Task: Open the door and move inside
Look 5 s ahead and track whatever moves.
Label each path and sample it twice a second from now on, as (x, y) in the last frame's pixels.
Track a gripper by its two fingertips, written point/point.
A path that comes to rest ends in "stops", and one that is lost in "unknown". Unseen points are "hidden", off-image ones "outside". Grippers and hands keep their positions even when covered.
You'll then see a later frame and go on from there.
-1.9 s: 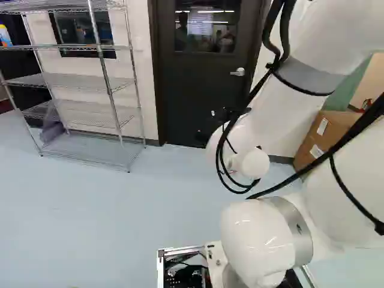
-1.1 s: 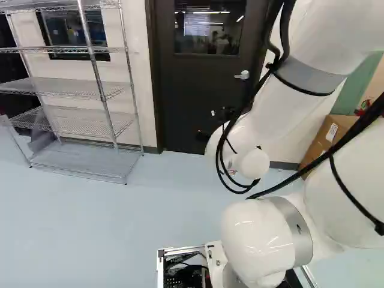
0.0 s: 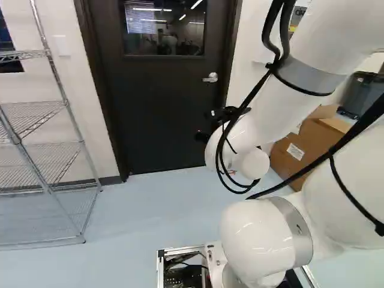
dark door with window: (164, 80) (142, 84) (136, 88) (131, 92) (127, 95) stops
robot's right gripper: (199, 130)/(225, 129) (199, 130)/(225, 129) (199, 130)/(225, 129) (199, 130)/(225, 129) (198, 129)/(224, 128) (197, 120)/(222, 119) (194, 110)/(218, 108) (189, 101)/(213, 97) (185, 92)/(208, 86) (182, 81)/(205, 75) (180, 78)/(202, 72)

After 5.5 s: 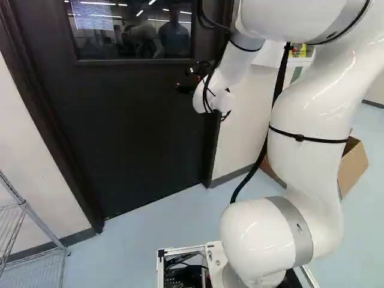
robot's right gripper: (177, 83)/(198, 77) (176, 89)/(196, 83) (176, 95)/(195, 89) (176, 101)/(195, 95) (176, 107)/(195, 102) (176, 113)/(195, 107) (177, 111)/(196, 106) (178, 108)/(196, 102) (178, 105)/(195, 100) (175, 103)/(191, 97) (171, 102)/(186, 95)

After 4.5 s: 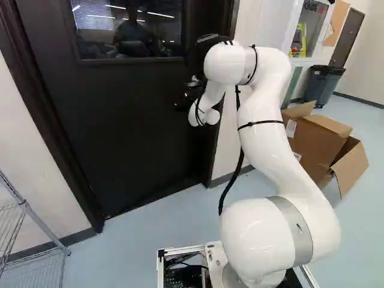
robot's right gripper: (175, 103)/(191, 97) (171, 102)/(186, 95) (169, 101)/(183, 94) (168, 102)/(183, 95) (168, 104)/(184, 98) (169, 107)/(186, 100) (172, 109)/(189, 103) (176, 113)/(195, 107) (182, 117)/(202, 112) (187, 122)/(208, 118) (192, 126)/(214, 124)

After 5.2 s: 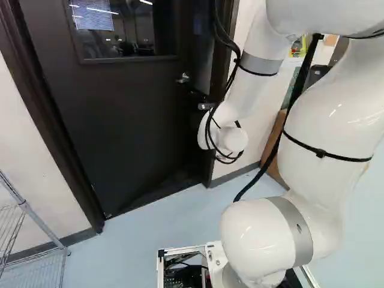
dark door with window: (124, 91) (124, 91) (123, 91) (121, 93) (125, 96) (140, 99) (146, 105) (152, 112) stops
robot's right gripper: (193, 128)/(216, 126) (197, 132)/(221, 132) (197, 133)/(221, 132) (197, 133)/(221, 132) (197, 133)/(221, 132) (197, 133)/(221, 132) (197, 133)/(221, 132) (197, 133)/(221, 132) (197, 133)/(221, 132) (197, 129)/(221, 130) (195, 126)/(218, 127)

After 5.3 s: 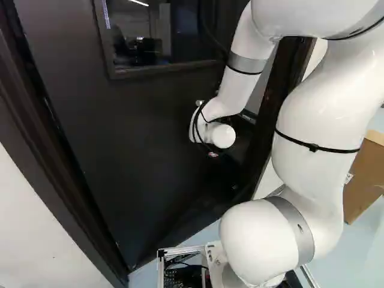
dark door with window: (151, 112) (145, 110) (140, 109) (135, 108) (129, 107) (123, 106) (116, 106) (112, 105) (107, 105) (101, 105) (94, 105)
robot's right gripper: (194, 125)/(216, 126) (186, 122)/(208, 123) (179, 121)/(201, 121) (173, 118)/(194, 119) (165, 117)/(185, 116) (157, 116)/(177, 114) (148, 115)/(168, 113) (141, 116)/(161, 113) (133, 117)/(154, 114) (125, 120)/(147, 116) (116, 124)/(139, 118)

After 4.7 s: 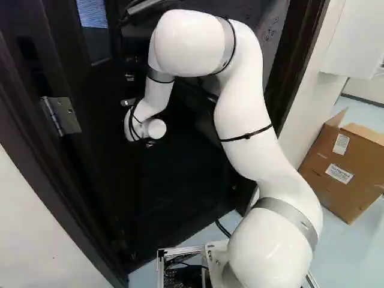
dark door with window: (99, 105) (91, 105) (82, 106) (78, 107) (74, 107) stops
robot's right gripper: (122, 122)/(144, 117) (113, 126)/(136, 119) (105, 131)/(129, 122) (102, 134)/(126, 124) (101, 134)/(126, 124) (101, 134)/(126, 124) (107, 133)/(131, 124) (122, 131)/(146, 125) (126, 130)/(150, 124) (138, 127)/(161, 122) (156, 124)/(180, 120)

